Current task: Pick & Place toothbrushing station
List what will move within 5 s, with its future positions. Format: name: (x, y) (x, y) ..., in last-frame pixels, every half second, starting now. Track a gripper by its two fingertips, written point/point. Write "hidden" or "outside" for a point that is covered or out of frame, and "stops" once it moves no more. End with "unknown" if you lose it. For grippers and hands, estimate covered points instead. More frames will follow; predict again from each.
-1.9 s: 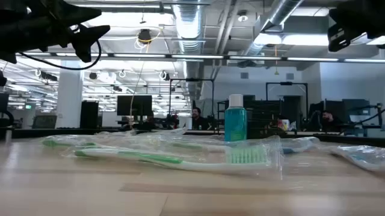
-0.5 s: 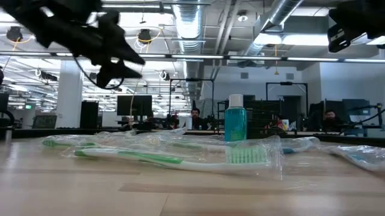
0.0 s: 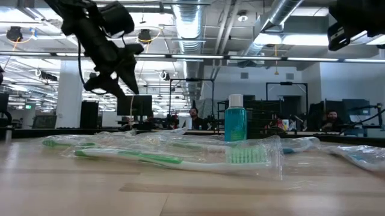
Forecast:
wrapped orange toothbrush: (115, 134) (115, 134) (115, 134) (116, 134) (117, 132) (119, 131) (145, 90) (182, 39) (198, 26) (209, 22) (208, 21)
robot's left gripper: (128, 102)/(137, 96) (119, 126)/(130, 122) (116, 129)/(128, 125) (106, 138)/(119, 134) (107, 143)/(119, 140) (118, 131)/(119, 131) (140, 95)/(140, 95) (180, 34)/(180, 34) (202, 31)/(202, 31) (206, 21)/(206, 21) (205, 17)/(205, 17)
robot's right gripper: (338, 4)/(332, 9) (338, 4)/(332, 9) (338, 4)/(332, 9) (338, 4)/(332, 9) (339, 4)/(332, 9) (338, 4)/(332, 9) (332, 2)/(326, 7) (291, 5)/(288, 8) (258, 13)/(257, 16) (229, 3)/(227, 9) outside/(222, 10)

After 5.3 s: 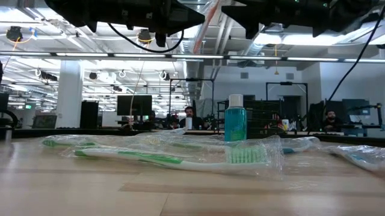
wrapped orange toothbrush: (208, 20) (208, 20) (208, 20) (208, 20) (208, 21) (214, 25) (226, 35) (240, 48) (253, 61) (259, 68) (262, 73)
robot's right gripper: outside/(222, 7) outside/(223, 2) outside/(205, 1) outside/(202, 5) outside outside (222, 11)/(222, 11) (236, 33)/(236, 33) (247, 52)/(247, 52) (250, 58)/(250, 58) (251, 63)/(251, 63)

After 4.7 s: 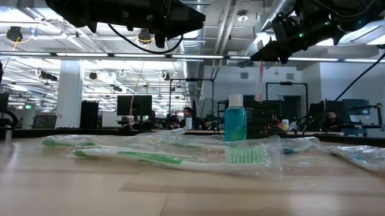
wrapped orange toothbrush: (260, 70) (262, 76) (266, 85) (267, 87) (261, 100) (259, 104) stops
robot's left gripper: (203, 24)/(205, 19) (203, 24)/(205, 19) (203, 24)/(205, 18) (203, 25)/(205, 19) (203, 25)/(205, 19) (203, 25)/(205, 19) (203, 25)/(205, 19) (203, 25)/(205, 19) (203, 25)/(205, 20) (203, 25)/(205, 20) (200, 44)/(202, 39)
robot's right gripper: (250, 58)/(250, 58) (251, 64)/(251, 64) (255, 73)/(255, 73) (257, 76)/(257, 76) (249, 91)/(249, 91) (248, 92)/(249, 93) (247, 90)/(249, 92) (241, 78)/(245, 82) (235, 72)/(239, 76) (241, 51)/(244, 57) (249, 39)/(248, 48)

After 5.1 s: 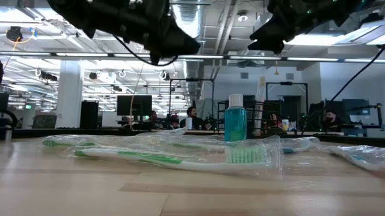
wrapped blue toothbrush: (158, 134) (158, 134) (158, 134) (158, 134) (157, 134) (158, 131) (162, 112) (166, 93) (172, 68) (181, 34) (192, 6)
robot's left gripper: (198, 53)/(200, 49) (168, 102)/(171, 100) (154, 115)/(159, 112) (145, 121)/(152, 118) (143, 127)/(150, 125) (142, 143)/(150, 142) (145, 142)/(146, 142) (153, 123)/(153, 123) (174, 63)/(175, 62) (187, 19)/(188, 18) (193, 9)/(193, 8)
robot's right gripper: (250, 38)/(248, 47) (254, 37)/(250, 46) (254, 37)/(250, 46) (255, 38)/(251, 46) (254, 38)/(251, 46) (255, 38)/(251, 45) (256, 40)/(253, 47) (256, 41)/(253, 47) (254, 37)/(251, 43) (246, 17)/(243, 24) outside/(241, 3)

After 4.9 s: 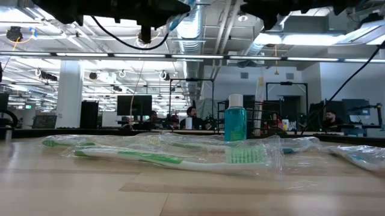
wrapped blue toothbrush: (189, 7) (206, 5) (229, 8) (229, 9) (229, 11) (229, 11) (228, 11) (233, 17) (238, 24) (248, 41) (258, 56)
robot's left gripper: (190, 10)/(190, 9) (208, 12)/(209, 11) (230, 15)/(231, 14) (230, 16)/(231, 15) (230, 17)/(230, 16) (229, 18)/(230, 17) (229, 18)/(230, 16) (228, 19)/(231, 14) (220, 18)/(223, 12) (220, 24)/(223, 18) (220, 24)/(223, 18)
robot's right gripper: outside/(241, 7) outside/(241, 0) outside outside outside outside outside outside (239, 3)/(239, 3) (249, 26)/(249, 26) (254, 44)/(254, 44)

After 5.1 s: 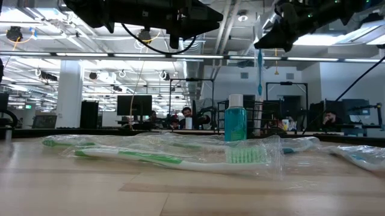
wrapped blue toothbrush: (260, 58) (263, 67) (270, 73) (269, 84) (268, 96) (270, 99) (272, 101) stops
robot's left gripper: (220, 24)/(223, 18) (220, 27)/(223, 20) (220, 27)/(223, 21) (220, 27)/(223, 21) (220, 27)/(223, 21) (220, 27)/(223, 21) (220, 27)/(223, 21) (220, 27)/(223, 21) (219, 29)/(222, 23) (215, 50)/(218, 46) (195, 85)/(197, 82)
robot's right gripper: (254, 46)/(254, 46) (258, 56)/(258, 56) (264, 62)/(264, 62) (265, 73)/(265, 73) (263, 85)/(263, 85) (260, 88)/(261, 89) (261, 89)/(262, 90) (258, 84)/(260, 87) (255, 63)/(257, 68) (253, 47)/(255, 55) (254, 34)/(252, 44)

